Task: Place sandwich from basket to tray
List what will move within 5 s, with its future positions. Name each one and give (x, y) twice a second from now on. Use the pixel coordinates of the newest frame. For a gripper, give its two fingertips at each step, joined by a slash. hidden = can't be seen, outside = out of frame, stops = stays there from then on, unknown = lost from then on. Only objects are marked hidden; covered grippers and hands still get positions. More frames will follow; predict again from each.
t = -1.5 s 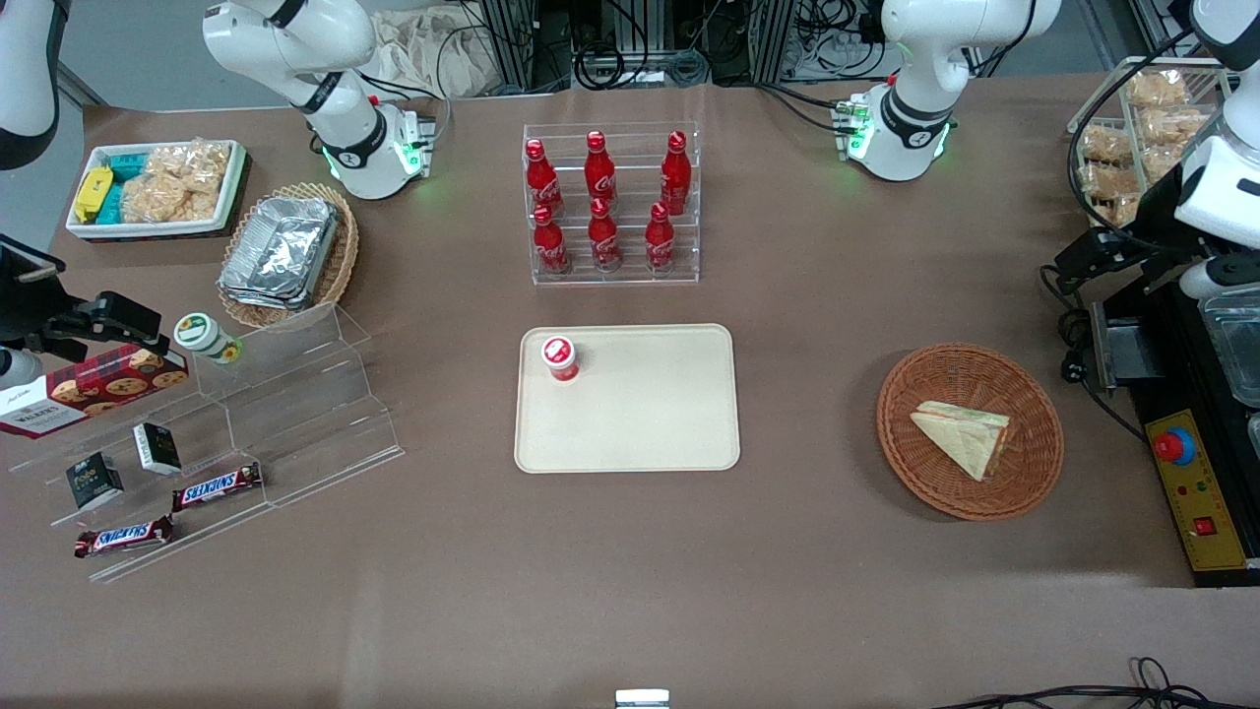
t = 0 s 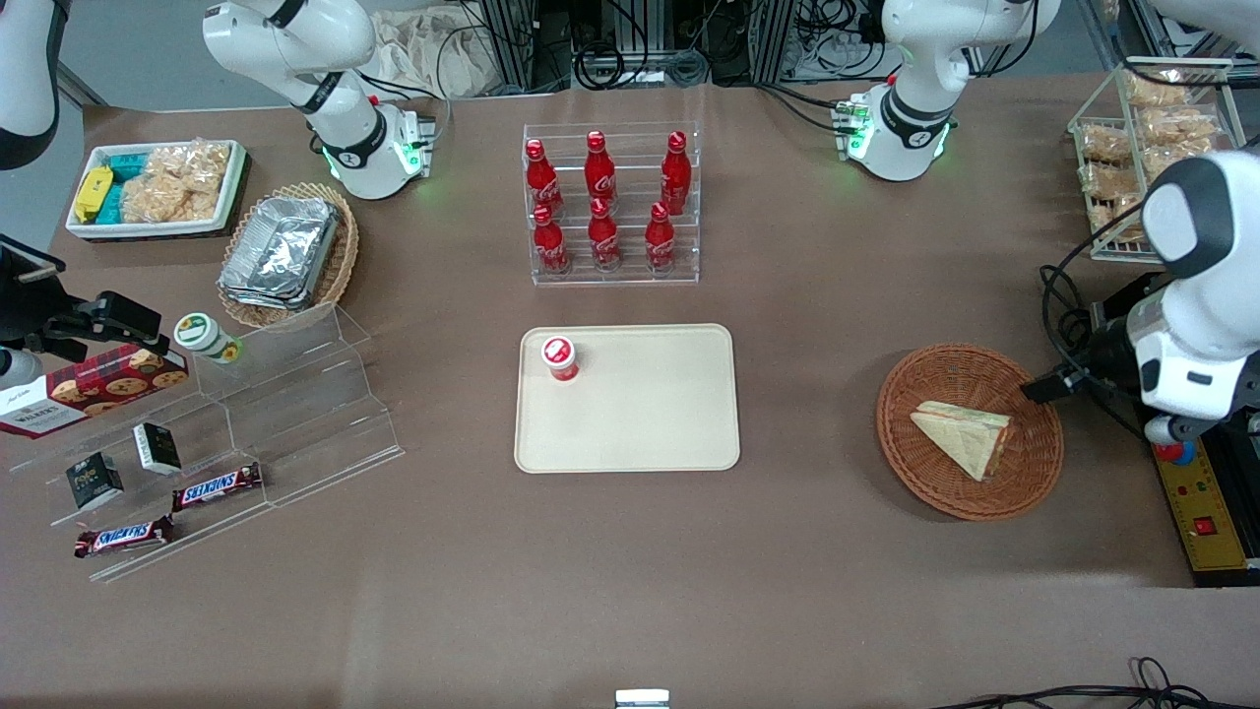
wrapped triangular sandwich: (963, 435) (963, 435) (962, 436) (969, 433) (1009, 400) (983, 311) (827, 275) (717, 349) (691, 385) stops
gripper: (1035, 405)/(1084, 374) (998, 455)/(1035, 422) (983, 469)/(1013, 436) (992, 463)/(1001, 452) (1045, 427)/(1053, 421) (1027, 330)/(1038, 325) (830, 283)/(840, 278) (721, 374)/(730, 369) (695, 404)/(703, 400) (690, 413)/(707, 405) (723, 444)/(768, 405)

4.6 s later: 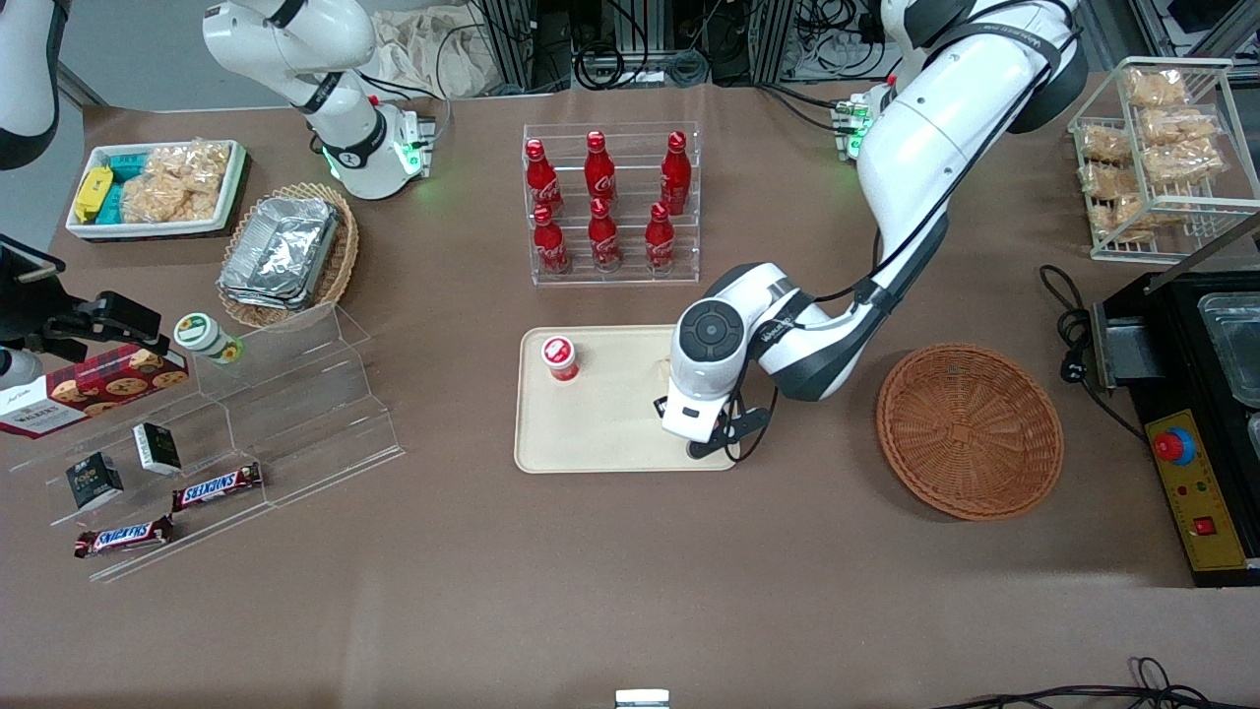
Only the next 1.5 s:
gripper: (686, 419)/(712, 406) (767, 444)/(811, 398) (882, 451)/(925, 399) (1023, 433)/(1083, 396)

